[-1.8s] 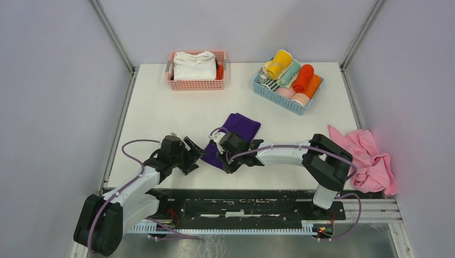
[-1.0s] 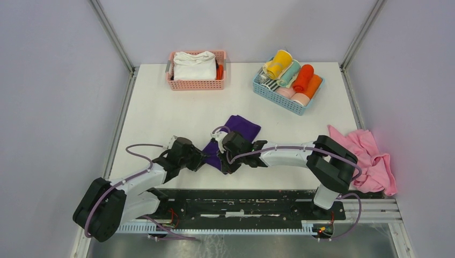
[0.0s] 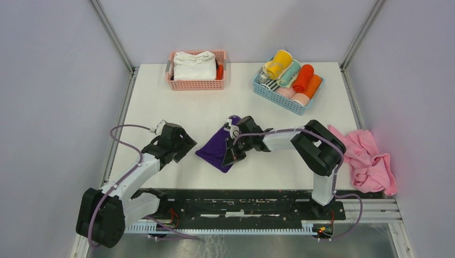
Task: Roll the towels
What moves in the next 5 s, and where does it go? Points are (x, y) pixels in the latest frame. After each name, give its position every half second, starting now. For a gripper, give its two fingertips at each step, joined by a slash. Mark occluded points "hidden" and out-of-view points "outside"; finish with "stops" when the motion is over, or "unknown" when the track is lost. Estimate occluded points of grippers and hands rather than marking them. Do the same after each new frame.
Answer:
purple towel: (223, 145) (225, 145) (225, 145) (227, 145) (231, 144) (232, 143) (232, 144) (231, 146) (230, 148) (227, 152) (227, 151)
robot's left gripper: (185, 153)/(195, 143) (187, 164)/(197, 153) (195, 161)/(203, 152) (200, 158)/(205, 150) (202, 157)/(207, 151) (202, 157)/(207, 151) (203, 156)/(208, 150) (198, 157)/(207, 147) (200, 158)/(208, 151) (197, 159)/(207, 150) (196, 162)/(206, 153)
robot's right gripper: (223, 165)/(223, 165) (225, 164)/(225, 164) (226, 164)/(226, 164) (228, 166)/(230, 166) (225, 164)/(231, 159) (218, 169)/(223, 161) (220, 169)/(225, 161) (223, 165)/(223, 165) (219, 169)/(219, 169) (219, 167)/(219, 167) (223, 165)/(223, 165)

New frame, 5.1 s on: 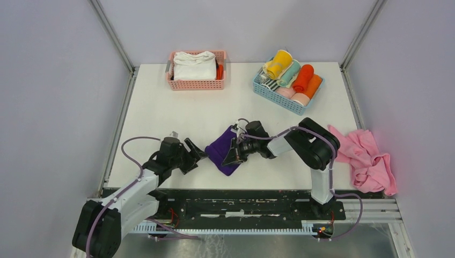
purple towel: (227, 150) (228, 149) (229, 148) (231, 146) (233, 145) (233, 143) (229, 149) (229, 149) (231, 149) stops
robot's left gripper: (197, 164)/(207, 155) (204, 160)/(211, 152) (206, 155)/(212, 148) (207, 153)/(213, 146) (208, 152)/(214, 145) (208, 151)/(216, 142) (204, 156)/(213, 145) (209, 152)/(216, 143) (214, 149)/(217, 145) stops
robot's right gripper: (223, 165)/(223, 165) (223, 164)/(223, 164) (227, 159)/(230, 159) (222, 169)/(229, 159) (222, 167)/(227, 157) (226, 159)/(226, 159) (221, 163)/(221, 163) (223, 164)/(223, 164) (223, 164)/(230, 159) (218, 167)/(226, 157) (226, 165)/(228, 162)

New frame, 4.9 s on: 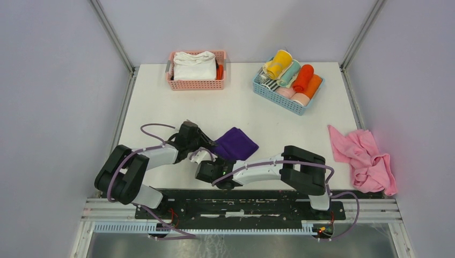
purple towel: (233, 148) (227, 151) (227, 150) (229, 150) (230, 147) (233, 145) (229, 149) (224, 153) stops
robot's left gripper: (213, 149)/(217, 144) (200, 154)/(209, 143) (203, 158)/(212, 147) (212, 151)/(220, 143) (217, 149)/(224, 141) (218, 147)/(226, 139) (214, 147)/(224, 137) (200, 153)/(211, 143) (203, 156)/(214, 147) (209, 149)/(217, 141) (213, 145)/(221, 137)
robot's right gripper: (225, 165)/(228, 162) (224, 165)/(225, 164) (222, 162)/(222, 162) (226, 160)/(228, 161) (227, 159)/(236, 153) (227, 163)/(235, 153) (232, 155)/(235, 152) (226, 162)/(228, 161) (223, 163)/(224, 163) (228, 158)/(236, 155) (218, 158)/(229, 145)

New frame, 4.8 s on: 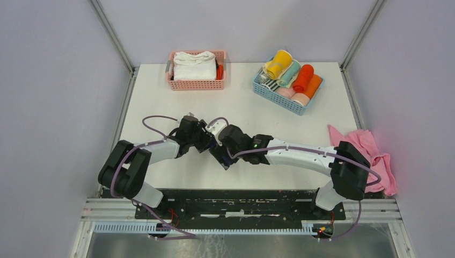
purple towel: (223, 153) (223, 151) (229, 148) (242, 145) (264, 123) (306, 57) (300, 64) (297, 70) stops
robot's left gripper: (212, 145)/(220, 138) (214, 144)/(222, 137) (217, 141)/(226, 133) (213, 127)/(223, 117) (174, 99)/(190, 90) (170, 112)/(188, 105) (172, 115)/(190, 108) stops
robot's right gripper: (221, 160)/(231, 148) (222, 159)/(231, 146) (227, 153)/(233, 146) (232, 150)/(237, 146) (257, 122)/(264, 121) (299, 73)/(306, 73) (295, 76)/(301, 76) (292, 77)/(297, 78) (290, 76)/(296, 78) (289, 73)/(301, 77) (299, 72)/(319, 78)

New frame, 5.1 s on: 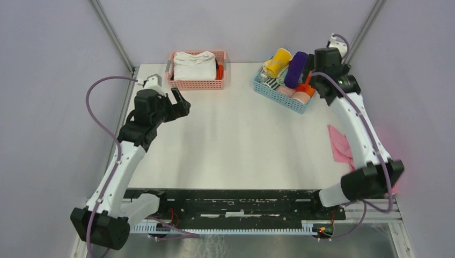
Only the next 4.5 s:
robot's left gripper: (170, 109)/(189, 104) (143, 120)/(163, 114) (142, 128)/(161, 120) (142, 128)/(161, 120) (143, 128)/(162, 121) (145, 128)/(164, 121) (146, 128)/(165, 122) stops
robot's right gripper: (309, 77)/(330, 84) (331, 118)/(355, 127) (326, 131)/(349, 140) (326, 131)/(349, 140) (325, 131)/(348, 140) (323, 131)/(346, 139) (322, 131)/(345, 139) (319, 133)/(342, 139) (318, 133)/(341, 139) (316, 132)/(338, 137)

